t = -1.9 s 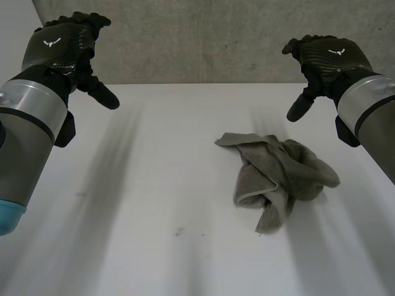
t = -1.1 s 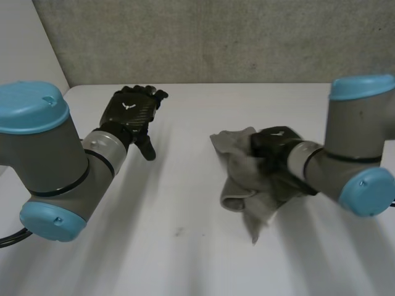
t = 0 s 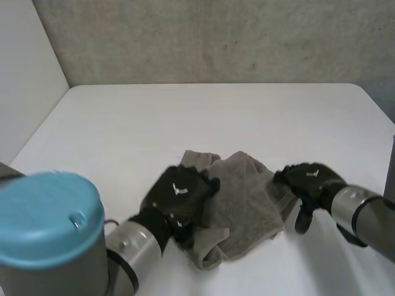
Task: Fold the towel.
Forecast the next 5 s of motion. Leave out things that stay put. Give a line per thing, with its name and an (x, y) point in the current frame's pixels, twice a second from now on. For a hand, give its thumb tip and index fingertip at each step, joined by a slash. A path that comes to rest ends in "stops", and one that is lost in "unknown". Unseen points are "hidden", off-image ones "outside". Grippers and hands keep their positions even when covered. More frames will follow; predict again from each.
grey towel: (227, 205) (223, 204) (235, 187) (219, 121) (199, 200) (213, 203) (216, 202) (217, 201) (223, 196) (236, 182) (244, 170)
left robot hand: (188, 245)/(218, 184) (193, 249)/(215, 204) (178, 188)/(187, 159) (77, 71)/(74, 40) (85, 171)/(84, 145) (104, 182)/(100, 120) (105, 182)/(123, 126) (115, 181)/(135, 138) (127, 181)/(149, 146) (143, 181)/(165, 147) (155, 187)/(178, 154)
right robot hand: (301, 231)/(275, 180) (282, 223)/(263, 191) (283, 168)/(283, 145) (290, 73)/(281, 51) (257, 205)/(245, 185) (284, 219)/(264, 170) (290, 248)/(269, 195) (284, 230)/(271, 197) (289, 199)/(279, 177) (312, 148)/(296, 122) (322, 117)/(307, 88)

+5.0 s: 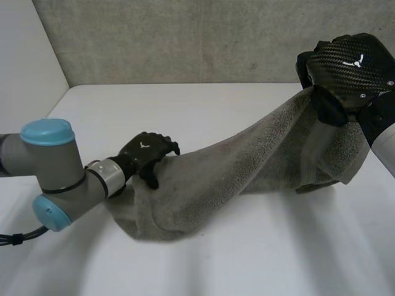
grey towel: (244, 170) (250, 166) (245, 157) (240, 148) (231, 135) (216, 115) (201, 96) (193, 99) (197, 153) stops
left robot hand: (155, 187)/(178, 154) (177, 176)/(186, 164) (177, 163)/(186, 149) (177, 149)/(186, 134) (167, 122)/(174, 106) (141, 75)/(145, 57) (118, 50)/(120, 31) (116, 124)/(121, 99) (145, 204)/(154, 177) (140, 198)/(151, 166) (132, 183)/(146, 139)
right robot hand: (322, 117)/(307, 88) (323, 108)/(307, 78) (317, 97)/(301, 66) (311, 87)/(295, 54) (306, 72)/(292, 41) (302, 53)/(294, 27) (294, 49)/(288, 27) (272, 115)/(258, 91) (277, 194)/(258, 166) (289, 196)/(278, 169) (304, 180)/(295, 160)

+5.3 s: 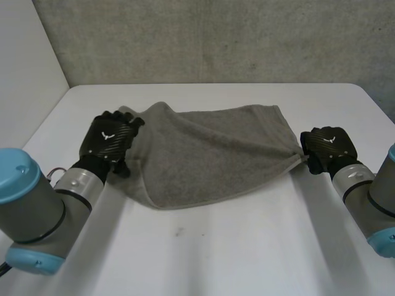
grey towel: (201, 154) (201, 154) (203, 149) (205, 145) (206, 141) (206, 163) (206, 180) (207, 177) (212, 174) (235, 176) (258, 178)
left robot hand: (127, 175)/(143, 123) (131, 170)/(149, 139) (111, 170)/(126, 144) (90, 169)/(103, 148) (69, 169)/(80, 153) (73, 170)/(83, 152) (79, 170)/(87, 147) (89, 165)/(97, 127) (98, 162)/(105, 111) (98, 166)/(99, 110) (99, 170)/(94, 108)
right robot hand: (312, 171)/(305, 154) (312, 172)/(304, 155) (319, 168)/(310, 149) (326, 164)/(316, 144) (333, 160)/(322, 138) (325, 161)/(309, 139) (316, 159)/(297, 135) (309, 146)/(286, 113) (311, 139)/(288, 101) (347, 157)/(335, 128) (383, 176)/(383, 156)

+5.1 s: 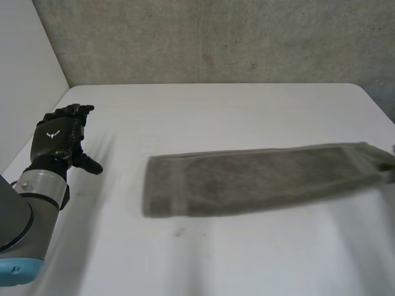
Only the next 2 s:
grey towel: (262, 179) (242, 182) (231, 185) stops
left robot hand: (99, 171)/(93, 108) (101, 173)/(95, 110) (102, 175)/(96, 112) (103, 178)/(99, 115) (104, 179)/(100, 117)
right robot hand: (390, 179)/(393, 162) (260, 202)/(249, 182) (196, 204)/(167, 170) (262, 190)/(238, 155) (306, 184)/(289, 153)

